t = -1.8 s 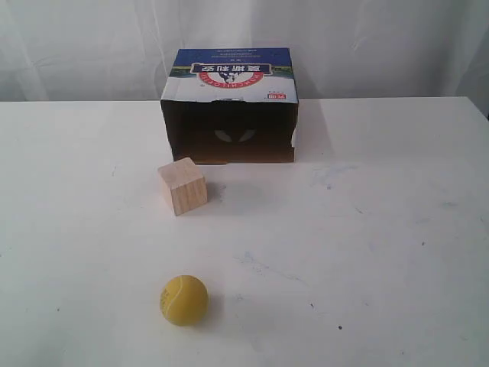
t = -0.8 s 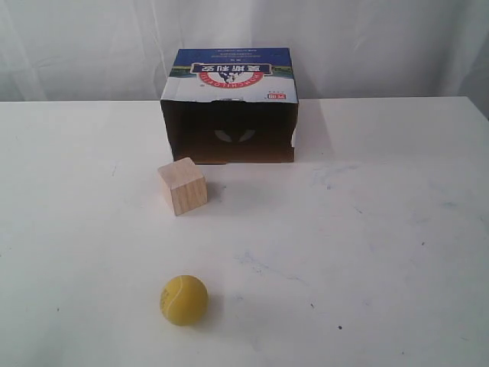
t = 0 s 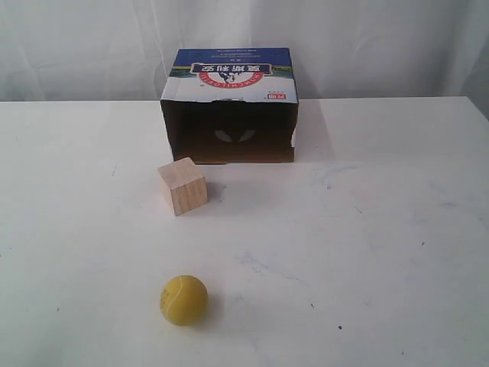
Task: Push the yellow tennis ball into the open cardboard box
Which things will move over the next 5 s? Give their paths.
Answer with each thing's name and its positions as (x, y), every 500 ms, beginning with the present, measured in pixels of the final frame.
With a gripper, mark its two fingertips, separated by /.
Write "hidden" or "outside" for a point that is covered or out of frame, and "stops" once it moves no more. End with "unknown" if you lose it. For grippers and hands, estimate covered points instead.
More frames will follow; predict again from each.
yellow tennis ball: (184, 300) (184, 300) (184, 300) (184, 300) (184, 300) (185, 300) (192, 297) (200, 289) (211, 273) (222, 256) (250, 261)
robot's right gripper: outside outside (256, 209)/(256, 209) (143, 291)/(143, 291) (136, 297)/(136, 296) (152, 289)/(152, 289) (162, 294)/(163, 294) (212, 269)/(212, 269) (235, 214)/(235, 214) (215, 236)/(216, 236) (285, 238)/(285, 238)

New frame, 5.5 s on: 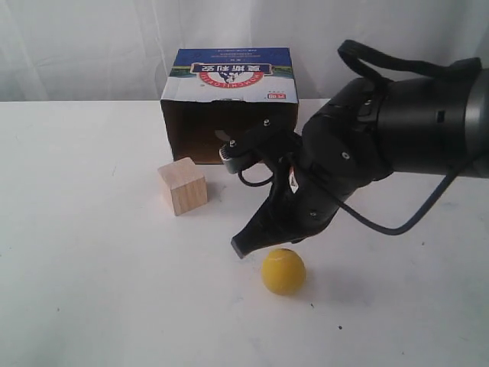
yellow tennis ball: (283, 271) (303, 269) (308, 264) (305, 257) (304, 246) (297, 232) (278, 203) (255, 164) (237, 136) (219, 109) (203, 123)
robot's right gripper: (280, 233)/(280, 233) (305, 259)/(305, 259) (310, 250)/(310, 250) (297, 242)/(297, 242) (298, 202)/(298, 202) (322, 209)/(322, 209) (282, 241)/(282, 241) (265, 87)/(265, 87) (276, 161)/(276, 161) (278, 184)/(278, 184) (287, 184)/(288, 184)

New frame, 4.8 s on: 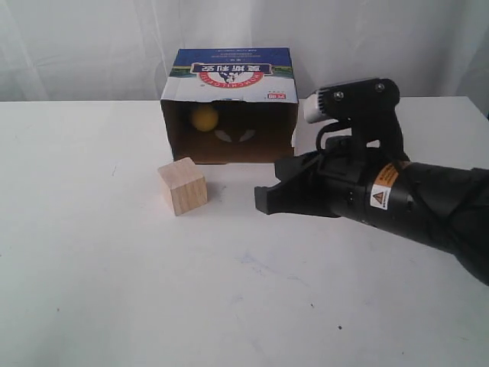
yellow tennis ball: (204, 118) (202, 131) (228, 141) (226, 141) (223, 141) (221, 141) (203, 136) (215, 123) (203, 111) (211, 99) (208, 103)
robot's right gripper: (276, 171)/(277, 171) (313, 155)/(313, 155) (381, 163)/(381, 163) (435, 142)/(435, 142) (458, 184)/(458, 184) outside outside outside stops

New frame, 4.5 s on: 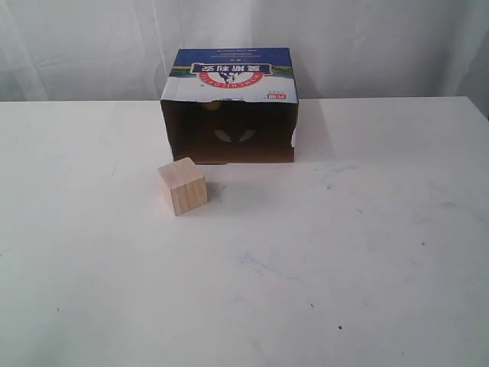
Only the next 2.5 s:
yellow tennis ball: (211, 99) (208, 103) (206, 108) (207, 112) (217, 111) (213, 109)

